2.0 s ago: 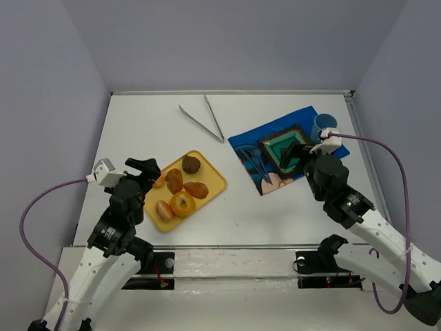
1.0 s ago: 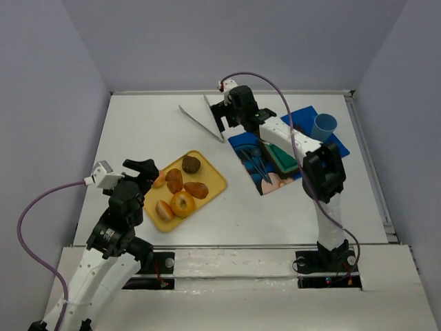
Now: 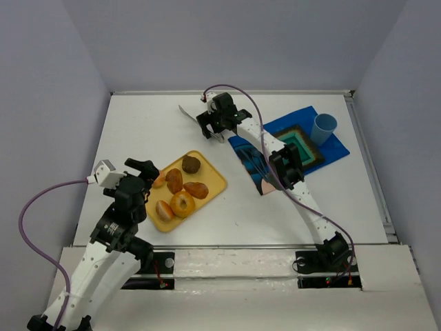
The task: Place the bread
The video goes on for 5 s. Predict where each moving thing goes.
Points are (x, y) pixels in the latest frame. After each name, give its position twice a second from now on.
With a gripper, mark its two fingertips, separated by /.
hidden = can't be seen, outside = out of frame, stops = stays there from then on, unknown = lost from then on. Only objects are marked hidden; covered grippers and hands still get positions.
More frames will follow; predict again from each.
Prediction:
metal tongs: (205, 121) (206, 119) (207, 92) (222, 134) (227, 169) (222, 174) (215, 171) (222, 164) (262, 151) (302, 161) (299, 165)
dark brown bread: (191, 164) (191, 164) (191, 164) (191, 164) (191, 164) (191, 164) (191, 165) (201, 155) (251, 128) (302, 139) hidden
robot's right gripper: (203, 134)/(218, 125) (208, 130)/(213, 127) (211, 102)/(216, 99) (235, 143)/(240, 139) (235, 177)/(242, 171) (223, 179)/(233, 174) (217, 178)/(226, 173) (220, 171)/(227, 167) (262, 158)/(271, 157) (299, 165)/(309, 167) (293, 170)/(304, 172)

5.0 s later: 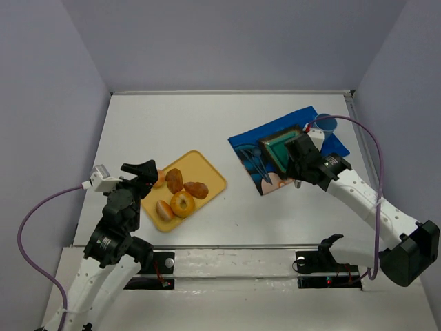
metal tongs: (298, 165) (294, 165) (256, 167) (230, 187) (228, 187) (226, 180) (246, 170) (273, 165) (274, 158) (248, 141) (222, 141)
golden brown croissant: (196, 190) (196, 190) (196, 190) (196, 190) (197, 184) (200, 171) (229, 157) (265, 153) (275, 153) stops
robot's right gripper: (293, 170)/(304, 172) (293, 166)/(305, 168) (262, 157)/(272, 153) (232, 192)/(237, 183) (231, 196)/(236, 187) (232, 188)/(235, 185) (265, 158)/(269, 157) (279, 168)/(287, 168) (278, 163)/(286, 163) (243, 142)/(250, 140) (222, 146)/(228, 144)

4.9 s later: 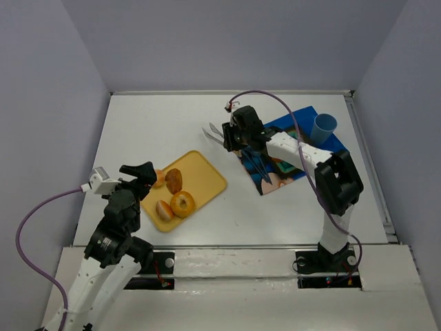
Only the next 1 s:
metal tongs: (225, 141) (213, 140) (212, 141)
robot's right gripper: (224, 146)/(230, 143) (213, 148)/(225, 144) (212, 140)/(230, 133)

